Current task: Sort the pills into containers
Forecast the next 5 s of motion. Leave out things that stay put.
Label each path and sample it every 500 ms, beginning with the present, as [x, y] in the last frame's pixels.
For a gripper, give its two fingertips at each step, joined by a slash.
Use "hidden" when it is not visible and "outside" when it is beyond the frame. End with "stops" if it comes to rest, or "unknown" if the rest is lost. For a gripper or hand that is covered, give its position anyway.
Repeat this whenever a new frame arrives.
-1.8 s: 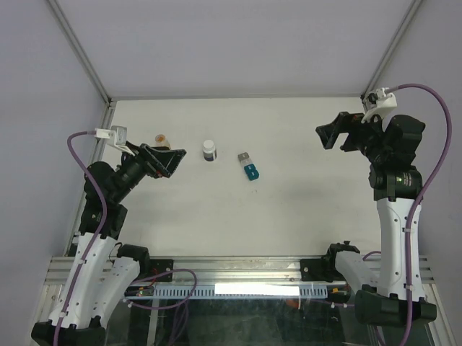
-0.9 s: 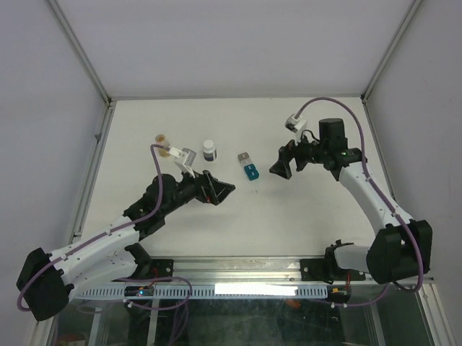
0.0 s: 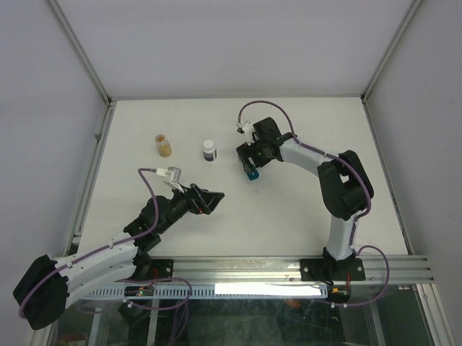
teal and grey pill organizer: [248, 167] [249, 167] [248, 169] [260, 191] [262, 205] [263, 208] [262, 208] [258, 204] [257, 204] stops
robot's left gripper: [207, 190]/[223, 193] [207, 191]/[222, 193] [208, 191]/[223, 194] [213, 200]/[225, 205] [219, 204]/[229, 208] [220, 204]/[229, 207] [221, 204]/[229, 206] [224, 209]/[233, 207] [240, 208]/[245, 204] [249, 207]/[251, 205] [248, 205]/[250, 204]
robot's right gripper: [245, 169]/[259, 160] [245, 174]/[255, 167] [249, 176]/[256, 170] [267, 202]/[270, 194] [270, 216]/[269, 205] [268, 220]/[266, 201] [267, 216]/[266, 205] [262, 212]/[262, 202] [259, 211]/[258, 200] stops

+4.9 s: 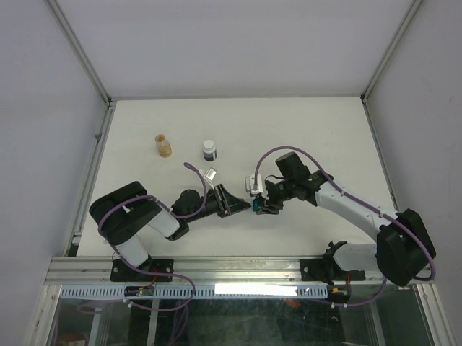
teal and grey pill organizer: [254, 205] [253, 208] [253, 210] [251, 213] [248, 216] [251, 212] [254, 196] [253, 188] [248, 188] stops
robot's left gripper: [248, 206]/[250, 204] [247, 207]/[249, 206] [248, 210]/[250, 210] [246, 211]/[248, 212] [242, 212]/[243, 216] [244, 209]/[245, 212] [249, 190]/[251, 189] [249, 188]/[254, 186] [231, 186]/[242, 185] [220, 175]/[232, 177] [208, 183]/[217, 183]
robot's right gripper: [256, 212]/[255, 201] [261, 203]/[263, 189] [259, 194]/[261, 187] [263, 198]/[265, 185] [273, 202]/[272, 186] [274, 199]/[273, 183] [279, 187]/[283, 173] [279, 187]/[283, 173] [279, 187]/[283, 173] [279, 188]/[282, 174] [273, 185]/[275, 183]

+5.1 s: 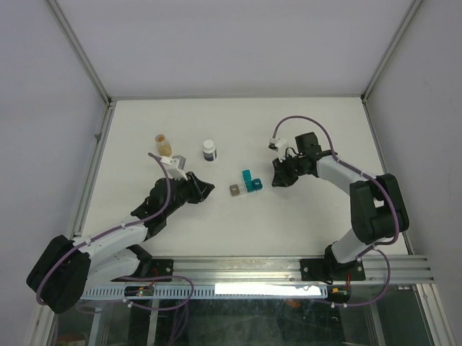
teal and grey pill organizer: [246, 187] [246, 187] [257, 185] stops
clear bottle of yellow pills: [163, 146] [163, 146] [163, 146] [163, 146] [163, 146] [167, 147] [179, 153] [191, 158] [226, 168] [262, 179] [265, 178]
robot's left gripper: [209, 185]/[213, 185] [223, 192]/[225, 192] [238, 183]/[240, 183] [212, 159]/[233, 161] [156, 145]/[178, 137] [153, 146]/[174, 139] [160, 145]/[170, 141] [181, 152]/[192, 150] [234, 175]/[240, 177] [258, 174]/[266, 174] [262, 172]/[270, 170]
robot's right gripper: [272, 184]/[273, 183] [272, 183]/[272, 183] [278, 178]/[279, 178] [280, 164]/[291, 150] [272, 176]/[279, 156] [271, 177]/[278, 158] [271, 177]/[278, 158] [272, 184]/[275, 162] [272, 191]/[274, 166] [264, 192]/[267, 168] [259, 188]/[262, 171]

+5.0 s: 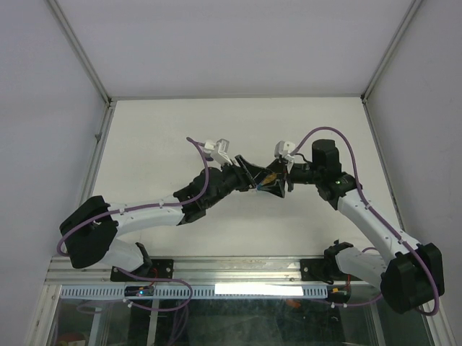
robot's left gripper: [262, 172]/[270, 170] [255, 172]/[269, 169] [233, 168]/[247, 183] [254, 173]/[264, 190] [258, 175]/[264, 185] [261, 178]/[265, 185] [262, 178]/[267, 184] [261, 175]/[265, 180] [249, 170]/[254, 187] [258, 169]/[263, 192] [263, 177]/[265, 189]
robot's right gripper: [259, 187]/[262, 172] [260, 190]/[261, 177] [264, 194]/[264, 181] [266, 197]/[265, 183] [266, 198]/[265, 184] [266, 197]/[265, 184] [263, 199]/[263, 180] [261, 195]/[261, 182] [264, 197]/[264, 184] stops

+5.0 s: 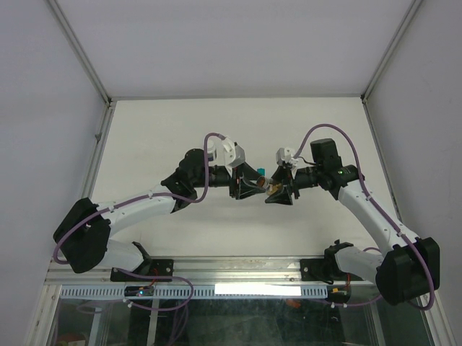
robot's left gripper: [263, 178]/[265, 189] [262, 181]/[266, 185] [256, 180]/[267, 183] [223, 189]/[228, 204] [238, 190]/[246, 214] [255, 183]/[261, 209] [262, 181]/[266, 200] [264, 189]/[266, 199] [262, 185]/[267, 190] [254, 178]/[269, 189] [244, 178]/[253, 208]

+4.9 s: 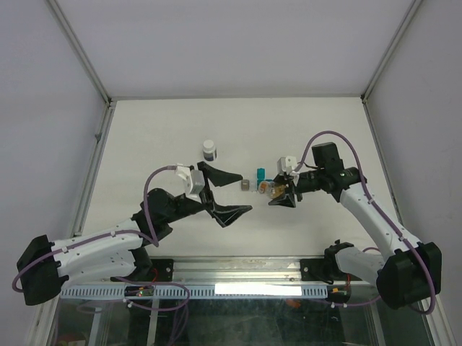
robot's left gripper: [242, 177]/[252, 205] [258, 187]/[263, 217] [262, 184]/[267, 204] [266, 190]/[268, 200] [262, 185]/[267, 189] [250, 181]/[264, 195] [250, 180]/[258, 207] [261, 176]/[267, 197] [265, 184]/[268, 195] [264, 184]/[268, 191] [258, 177]/[266, 181]

